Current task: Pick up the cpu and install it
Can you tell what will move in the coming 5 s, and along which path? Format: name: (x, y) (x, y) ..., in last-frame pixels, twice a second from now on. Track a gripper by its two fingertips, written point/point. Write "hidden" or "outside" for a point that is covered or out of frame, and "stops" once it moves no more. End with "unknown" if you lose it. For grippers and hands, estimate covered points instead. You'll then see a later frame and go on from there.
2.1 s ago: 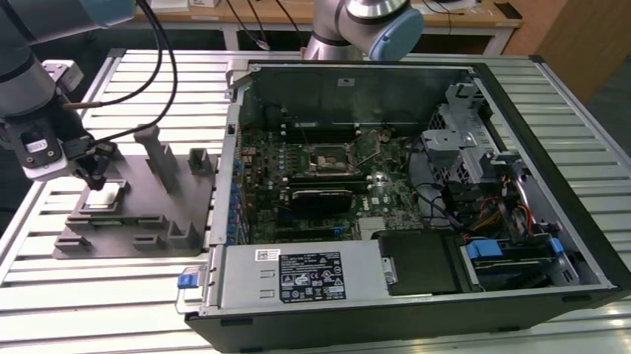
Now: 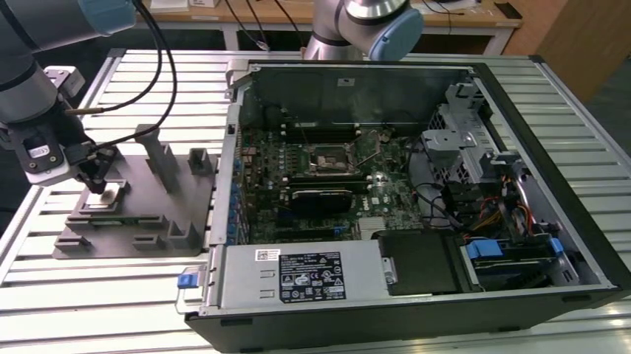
gripper: (104, 191)/(103, 191) (109, 191)/(98, 191) (114, 191)/(92, 190) (119, 190)/(86, 189) (119, 190)/(86, 190) (120, 192)/(87, 192) (121, 193)/(88, 193) (121, 194)/(88, 194) stops

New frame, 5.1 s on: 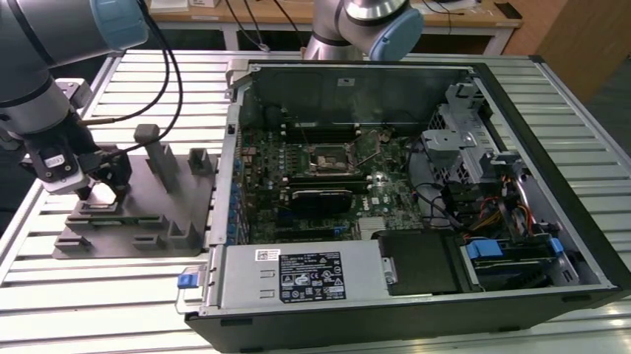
square silver CPU: (103, 196) (103, 196) (103, 196) (103, 196) (103, 196) (102, 195) (101, 194) (98, 191) (95, 188) (92, 184) (88, 179)
gripper: (125, 197)/(92, 197) (125, 197)/(92, 197) (125, 197)/(91, 197) (125, 197)/(91, 197) (124, 197)/(92, 197) (122, 197)/(95, 198) (122, 196)/(94, 197) (119, 193)/(92, 194) (117, 190)/(89, 190) (115, 186)/(86, 187) (112, 183)/(83, 183)

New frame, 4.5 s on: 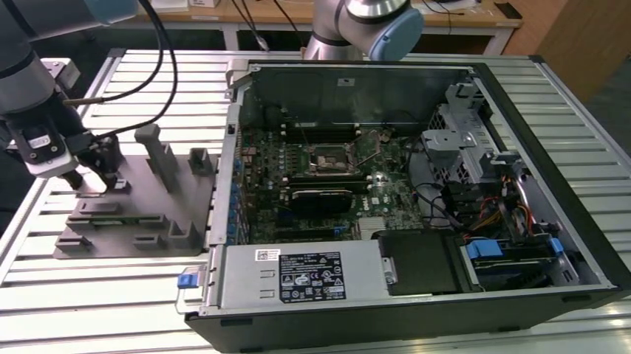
square silver CPU: (92, 184) (88, 179) (85, 174) (81, 169) (77, 163) (72, 158) (67, 152) (63, 147) (58, 140) (53, 134) (48, 127)
gripper: (115, 186)/(86, 187) (112, 183)/(83, 183) (109, 178)/(79, 179) (106, 173)/(76, 174) (102, 168)/(72, 169) (99, 163)/(68, 164) (95, 157)/(63, 158) (92, 152)/(59, 153) (88, 146)/(55, 147) (85, 141)/(51, 142) (82, 135)/(47, 137)

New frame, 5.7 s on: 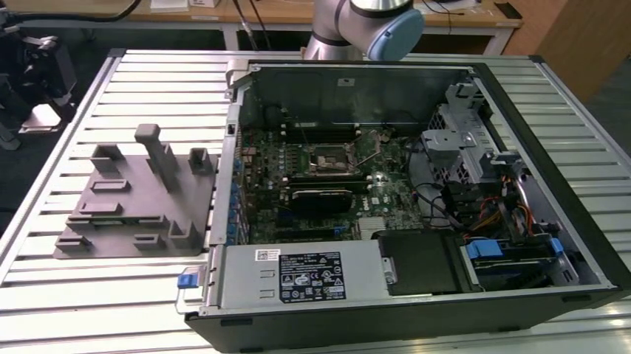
square silver CPU: (41, 118) (37, 113) (33, 108) (31, 104) (29, 101) (32, 101) (43, 101) (56, 101) (71, 101) (85, 101) (99, 100)
gripper: (74, 123)/(38, 125) (71, 118)/(35, 120) (68, 114)/(31, 115) (64, 108)/(27, 110) (64, 107)/(26, 109) (66, 107)/(29, 109) (75, 107)/(38, 109) (87, 107)/(50, 109) (101, 107)/(64, 108) (115, 107)/(78, 108) (128, 107)/(92, 108)

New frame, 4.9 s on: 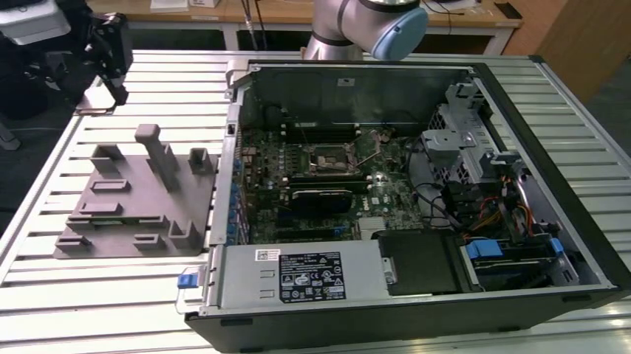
square silver CPU: (97, 100) (110, 100) (123, 99) (136, 99) (148, 99) (159, 99) (170, 99) (182, 99) (192, 98) (204, 98) (216, 98)
gripper: (125, 107)/(89, 108) (138, 107)/(102, 108) (150, 107)/(114, 108) (163, 107)/(126, 108) (174, 107)/(138, 108) (185, 107)/(149, 108) (195, 107)/(160, 108) (206, 107)/(171, 108) (216, 107)/(181, 108) (226, 107)/(191, 108) (238, 107)/(203, 108)

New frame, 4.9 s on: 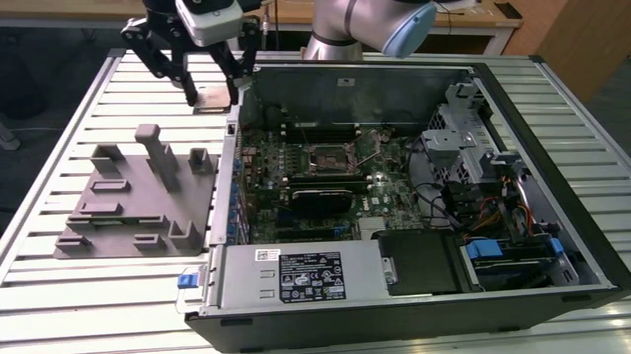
square silver CPU: (213, 98) (226, 98) (240, 98) (251, 98) (261, 98) (274, 98) (283, 98) (295, 98) (303, 98) (312, 98) (321, 98)
gripper: (235, 107)/(200, 108) (247, 107)/(213, 108) (259, 107)/(224, 108) (270, 107)/(236, 108) (281, 107)/(247, 108) (291, 107)/(257, 108) (301, 107)/(267, 108) (311, 107)/(277, 108) (320, 107)/(286, 108) (328, 107)/(295, 108) (338, 107)/(305, 108)

